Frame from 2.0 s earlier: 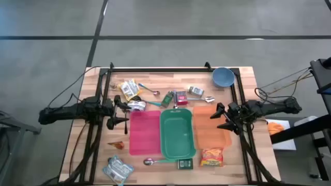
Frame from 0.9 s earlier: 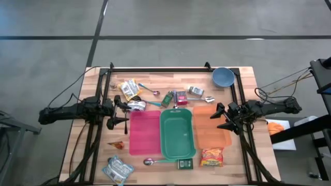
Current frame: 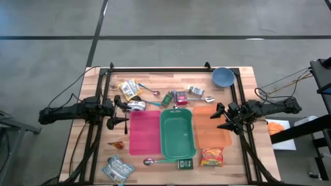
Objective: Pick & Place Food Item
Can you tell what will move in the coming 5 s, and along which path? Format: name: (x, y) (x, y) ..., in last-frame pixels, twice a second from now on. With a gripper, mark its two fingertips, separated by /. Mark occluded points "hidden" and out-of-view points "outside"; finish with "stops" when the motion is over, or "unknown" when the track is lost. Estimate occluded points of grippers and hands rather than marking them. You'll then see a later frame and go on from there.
robot's left gripper: (132, 109)/(129, 120) (132, 109)/(129, 120) (132, 109)/(129, 120) (128, 98)/(124, 105) (129, 96)/(126, 105) (131, 89)/(129, 99) (128, 82)/(130, 90) (128, 80)/(130, 88) (128, 80)/(130, 88) (127, 79)/(129, 86) (128, 80)/(130, 85)
robot's right gripper: (216, 127)/(210, 119) (220, 121)/(213, 112) (211, 109)/(209, 99) (205, 98)/(208, 90) (200, 93)/(202, 86) (193, 90)/(197, 85) (191, 91)/(196, 86) (193, 92)/(198, 86) (196, 94)/(200, 87) stops

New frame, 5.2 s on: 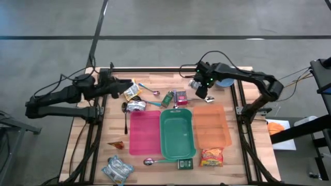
spice jar with white cap: (196, 85) (187, 85) (176, 93) (173, 94) (173, 96) (173, 96) (173, 98) (173, 101) (171, 105) (168, 101) hidden
robot's left gripper: (133, 81)/(135, 83) (150, 83)/(153, 82) (159, 90)/(164, 89) (163, 96)/(168, 95) (164, 94)/(168, 93) (165, 95)/(167, 94) (165, 98)/(167, 98) (165, 104)/(167, 104) (163, 106)/(165, 106) (158, 99)/(162, 101) (162, 111)/(166, 116)
robot's right gripper: (200, 91)/(202, 86) (191, 89)/(193, 84) (179, 100)/(181, 94) (175, 100)/(176, 94) (174, 102)/(175, 95) (174, 100)/(175, 93) (173, 102)/(176, 91) (180, 102)/(185, 92) (190, 103)/(196, 92) (202, 96)/(209, 86) (206, 98)/(214, 87)

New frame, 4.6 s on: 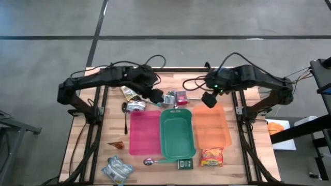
spice jar with white cap: (168, 99) hidden hidden (166, 121) stops
robot's left gripper: (158, 100)/(163, 103) (162, 113)/(166, 118) (164, 120)/(168, 125) (163, 120)/(168, 125) (163, 120)/(169, 122) (162, 120)/(168, 122) (163, 121)/(170, 123) (163, 119)/(170, 121) (165, 119)/(172, 120) (164, 119)/(172, 120) (162, 117)/(174, 120)
robot's right gripper: (203, 95)/(211, 85) (206, 101)/(213, 90) (209, 111)/(215, 100) (213, 114)/(219, 103) (208, 116)/(215, 105) stops

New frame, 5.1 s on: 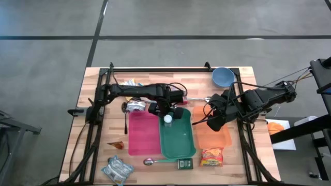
robot's left gripper: (162, 117)/(175, 120) (166, 113)/(178, 116) (161, 103)/(172, 108) (147, 93)/(157, 102) (149, 101)/(156, 112) (158, 104)/(161, 116) (158, 100)/(160, 113) stops
robot's right gripper: (207, 116)/(213, 104) (207, 115)/(213, 104) (212, 125)/(215, 111) (215, 145)/(220, 133) (219, 152)/(230, 148) (217, 158)/(228, 152) (216, 156)/(226, 151) (211, 156)/(219, 151) (213, 156)/(217, 154) (214, 157)/(214, 157) (214, 162)/(214, 162)

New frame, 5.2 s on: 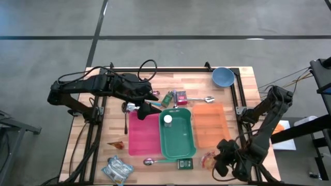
red and orange snack bag: (211, 161) (212, 134) (214, 113) (212, 106) (207, 112) (206, 124) stops
robot's right gripper: (215, 157)/(215, 157) (219, 133)/(219, 132) (219, 106)/(220, 106) (215, 104)/(215, 104) (208, 107)/(208, 107) (207, 109)/(207, 109) (205, 127)/(206, 124) (209, 135)/(210, 127) (206, 137)/(208, 129) (205, 134)/(207, 129) (206, 132)/(206, 132)

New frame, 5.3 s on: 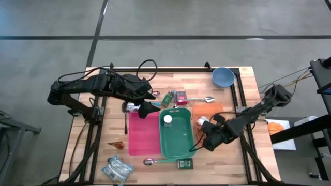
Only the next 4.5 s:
red and orange snack bag: (205, 125) (205, 126) (205, 126) (206, 125) (206, 124) (206, 123) (206, 123) (207, 122) (206, 117) (205, 113)
robot's right gripper: (207, 131)/(207, 131) (209, 128)/(209, 128) (203, 138)/(205, 133) (202, 138)/(203, 129) (203, 134)/(204, 127) (204, 131)/(204, 130) (205, 130)/(205, 130) (205, 123)/(205, 123) (198, 114)/(198, 114) (199, 113)/(199, 113)

